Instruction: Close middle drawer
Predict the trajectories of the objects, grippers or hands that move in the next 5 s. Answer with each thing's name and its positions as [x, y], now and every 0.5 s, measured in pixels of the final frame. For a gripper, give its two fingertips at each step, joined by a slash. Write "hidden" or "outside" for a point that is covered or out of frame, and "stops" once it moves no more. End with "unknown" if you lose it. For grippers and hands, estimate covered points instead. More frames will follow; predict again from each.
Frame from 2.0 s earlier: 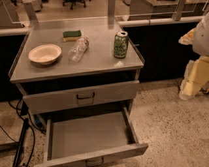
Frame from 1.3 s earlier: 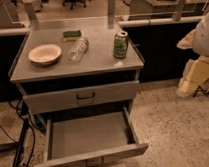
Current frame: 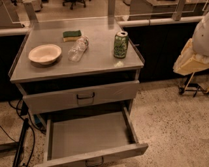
robot gripper with yellow fingers: [174, 68]/[175, 71] [169, 89]/[170, 92] [160, 117]/[160, 121] [156, 128]/[157, 132] [153, 135]/[154, 138] [146, 144]/[146, 148] [138, 154]/[139, 157] [133, 160]/[134, 163] [126, 163]/[127, 166] [120, 162]/[121, 165] [116, 160]/[117, 163]

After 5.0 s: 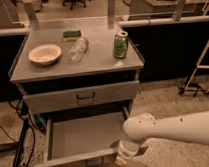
gray drawer with black handle: [90, 137] [90, 137] [90, 137] [90, 137] [90, 136] [90, 135] [90, 134] [90, 134] [89, 131] [89, 127] [88, 123]
robot gripper with yellow fingers: [116, 160]/[117, 163] [115, 161]/[116, 164] [114, 161]/[115, 164] [113, 157]/[114, 160] [112, 155]/[113, 158] [111, 152]/[112, 155] [110, 150]/[111, 153] [110, 150]/[111, 153] [112, 143]/[109, 160] [114, 136]/[107, 166] [114, 135]/[107, 165]

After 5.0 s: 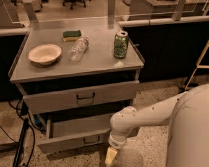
gray drawer with black handle: [88, 123] [88, 123] [88, 123] [88, 123] [88, 123] [88, 123] [88, 122] [87, 116] stops
robot gripper with yellow fingers: [114, 135]/[107, 165] [111, 144]/[110, 156] [107, 143]/[109, 146] [106, 137]/[107, 140] [105, 136]/[106, 140] [105, 135]/[105, 141] [107, 131]/[104, 145] [108, 124]/[100, 152] [107, 128]/[102, 148] [106, 132]/[104, 143] [103, 133]/[104, 136]

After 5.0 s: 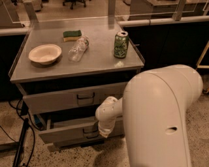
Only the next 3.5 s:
gray drawer with black handle: [87, 116] [87, 116] [86, 115] [86, 113] [86, 113] stops
robot gripper with yellow fingers: [103, 133]/[104, 136] [103, 131]/[104, 134] [103, 128]/[104, 131] [104, 125]/[105, 128] [105, 124]/[105, 126] [106, 124]/[106, 126] [106, 124]/[107, 126] [108, 121]/[105, 131]

